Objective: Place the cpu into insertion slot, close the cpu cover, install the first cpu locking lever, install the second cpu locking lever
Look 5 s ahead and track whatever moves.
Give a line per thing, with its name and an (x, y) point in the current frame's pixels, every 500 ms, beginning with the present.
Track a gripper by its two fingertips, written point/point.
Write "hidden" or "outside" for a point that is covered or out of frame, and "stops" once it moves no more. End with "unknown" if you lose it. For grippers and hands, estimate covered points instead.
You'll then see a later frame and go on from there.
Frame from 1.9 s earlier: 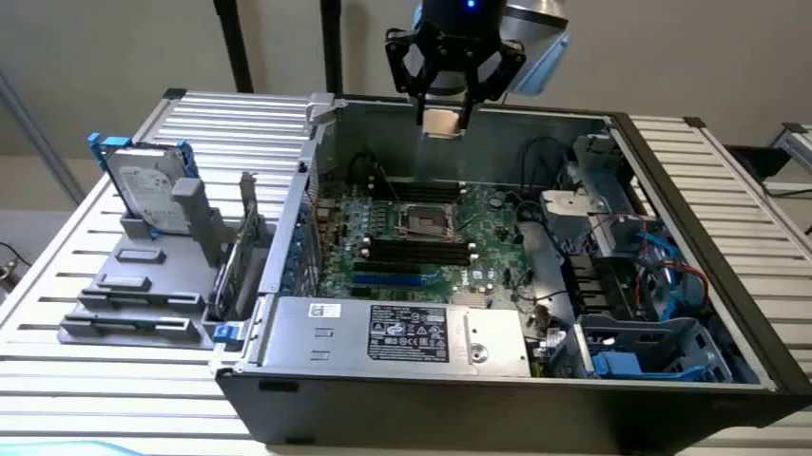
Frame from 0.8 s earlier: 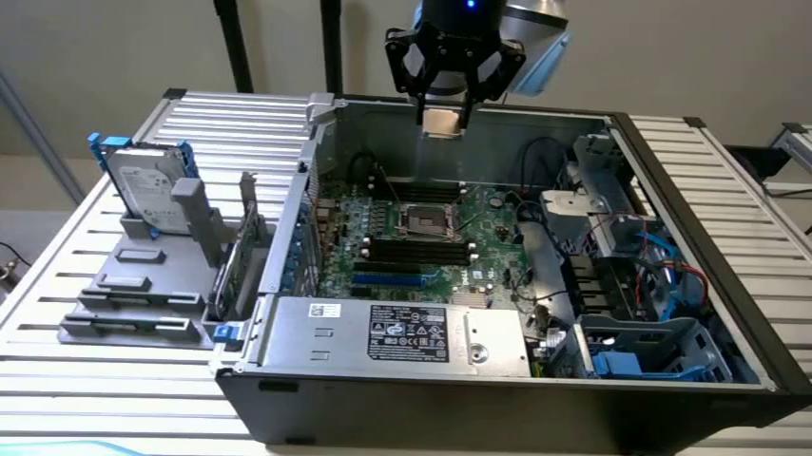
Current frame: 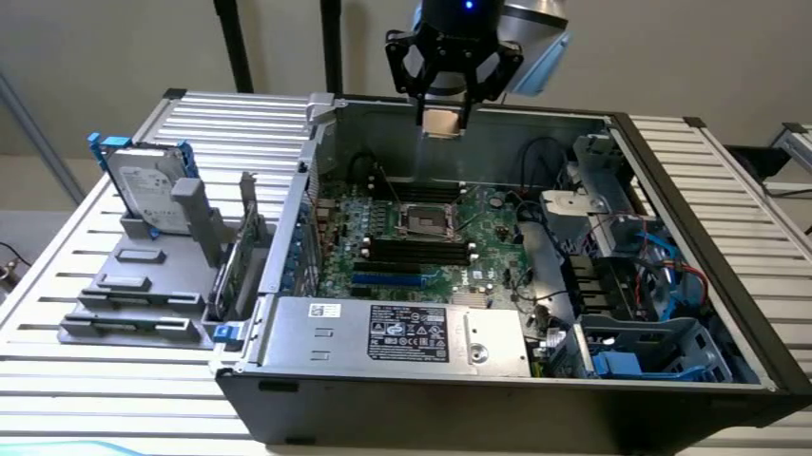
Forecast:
square silver CPU: (440, 123) (440, 124) (439, 125) (439, 127) (438, 129) (438, 132) (438, 136) (437, 138) (437, 140) stops
gripper: (458, 125)/(421, 122) (457, 126)/(421, 123) (456, 126)/(420, 123) (456, 130)/(421, 126) (456, 134)/(421, 129) (456, 138)/(421, 131) (456, 141)/(422, 133) (455, 144)/(423, 134) (455, 147)/(424, 136) stops

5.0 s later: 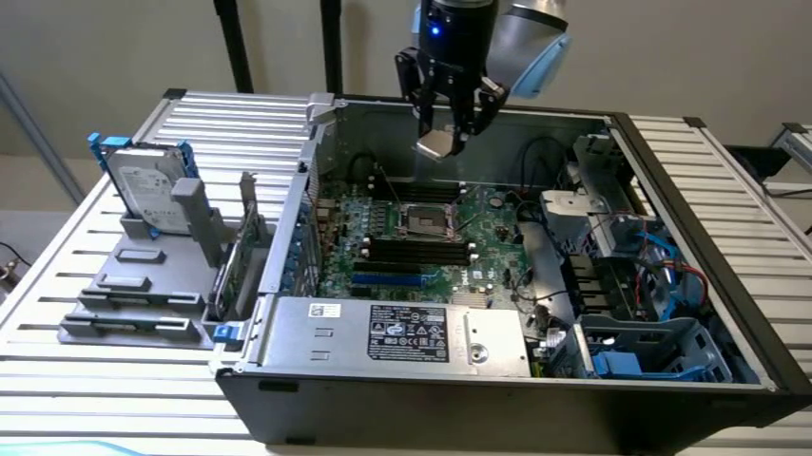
square silver CPU: (436, 144) (436, 147) (435, 149) (435, 151) (435, 153) (434, 155) (434, 157) (435, 158) (436, 160) stops
gripper: (454, 153)/(426, 139) (453, 156)/(427, 140) (452, 158)/(429, 142) (451, 161)/(430, 143) (450, 164)/(432, 145) (449, 166)/(433, 147) (447, 169)/(434, 149) (446, 171)/(436, 151) (444, 174)/(437, 153) (443, 177)/(438, 156) (441, 179)/(438, 159)

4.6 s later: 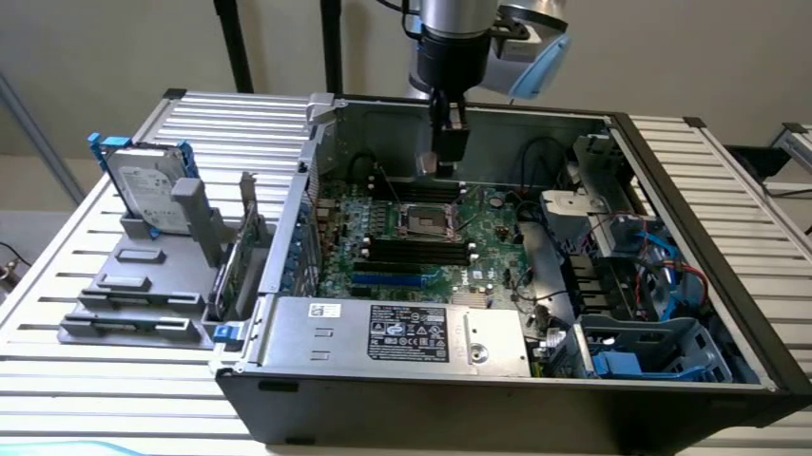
square silver CPU: (436, 162) (438, 165) (440, 168) (442, 172) (443, 176) (441, 182) (438, 187) (436, 194) (434, 198) (433, 202) (432, 206)
gripper: (442, 177)/(438, 157) (441, 180)/(438, 160) (442, 182)/(439, 162) (446, 186)/(443, 166) (445, 192)/(442, 172) (444, 199)/(441, 178) (442, 204)/(439, 183) (439, 209)/(436, 188) (435, 213)/(433, 192) (434, 218)/(432, 197) (434, 223)/(431, 202)

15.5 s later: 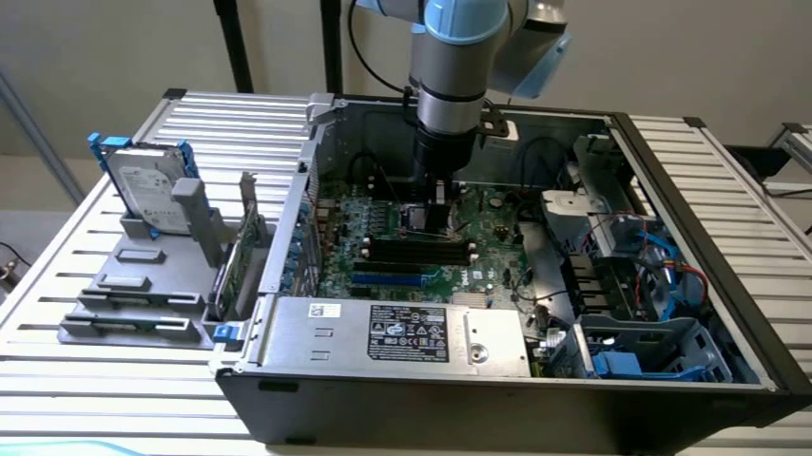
gripper: (430, 237)/(429, 213) (430, 234)/(430, 210) (429, 226)/(428, 203) (419, 219)/(419, 207) (403, 215)/(404, 210) (398, 213)/(398, 212) (398, 213)/(398, 212) (398, 213)/(398, 212) (398, 213)/(398, 212) (409, 212)/(409, 212) (424, 208)/(424, 208)

